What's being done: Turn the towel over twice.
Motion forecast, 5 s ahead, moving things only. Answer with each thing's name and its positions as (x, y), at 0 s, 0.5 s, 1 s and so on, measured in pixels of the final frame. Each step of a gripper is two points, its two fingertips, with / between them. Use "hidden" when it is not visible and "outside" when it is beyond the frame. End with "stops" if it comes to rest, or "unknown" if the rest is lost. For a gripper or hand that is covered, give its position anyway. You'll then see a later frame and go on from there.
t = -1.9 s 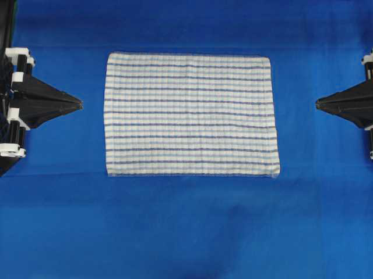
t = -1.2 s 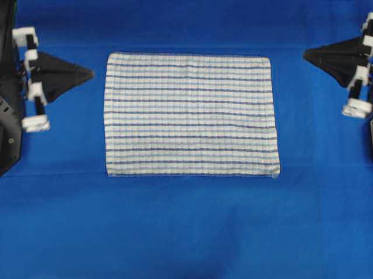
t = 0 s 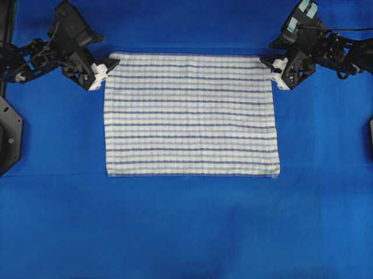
white towel with blue stripes: (190, 115) (190, 114) (191, 107) (191, 76) (187, 41) (188, 22) (191, 49) (190, 82) (187, 100) (187, 111) (186, 117)
robot's left gripper: (105, 32)/(124, 61) (113, 50)/(117, 56) (116, 49)/(117, 51) (120, 1)/(122, 4) outside outside (112, 27)/(113, 31) (115, 92)/(116, 97) (110, 145)/(109, 149) (109, 157)/(109, 161) (110, 144)/(106, 176)
robot's right gripper: (259, 66)/(274, 42) (265, 61)/(271, 52) (264, 59)/(270, 50) (269, 17)/(277, 8) outside outside (288, 25)/(294, 10) (277, 110)/(279, 96) (272, 152)/(274, 139) (268, 162)/(270, 150) (259, 184)/(263, 149)

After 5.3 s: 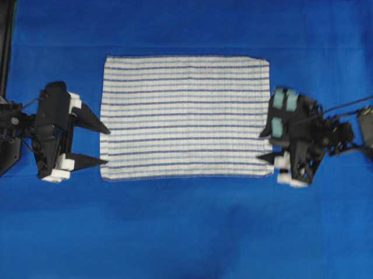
white towel with blue stripes: (186, 117) (186, 117) (186, 117) (186, 117) (186, 117) (186, 115) (187, 102) (191, 60) (190, 35) (191, 20) (191, 54)
robot's left gripper: (113, 132)/(109, 166) (101, 83)/(102, 120) (98, 68)/(103, 104) (103, 44)/(116, 73) (104, 43)/(118, 69) (111, 59)/(113, 63) (116, 40)/(118, 43) outside outside outside/(106, 3) (109, 82)/(110, 86)
robot's right gripper: (258, 167)/(262, 132) (268, 99)/(278, 63) (270, 83)/(282, 48) (263, 56)/(280, 30) (253, 69)/(268, 45) (257, 61)/(262, 52) (263, 51)/(269, 42) outside outside (286, 7)/outside (280, 84)/(287, 72)

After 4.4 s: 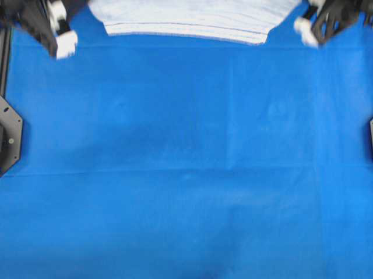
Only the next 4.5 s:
white towel with blue stripes: (191, 15) (191, 49) (190, 84) (190, 109) (189, 114) stops
robot's left gripper: outside (109, 72)/(110, 77) (113, 138)/(113, 142) (117, 162)/(116, 166) (116, 154)/(113, 177) (122, 144)/(115, 183) (113, 107)/(109, 150) (70, 71)/(70, 117) (53, 74)/(57, 115) (53, 74)/(57, 115)
robot's right gripper: outside (280, 77)/(287, 64) (272, 137)/(277, 127) (270, 161)/(275, 150) (260, 175)/(273, 144) (261, 153)/(275, 120) (287, 122)/(300, 82) (336, 90)/(351, 47) (342, 100)/(353, 68) (339, 104)/(349, 75)

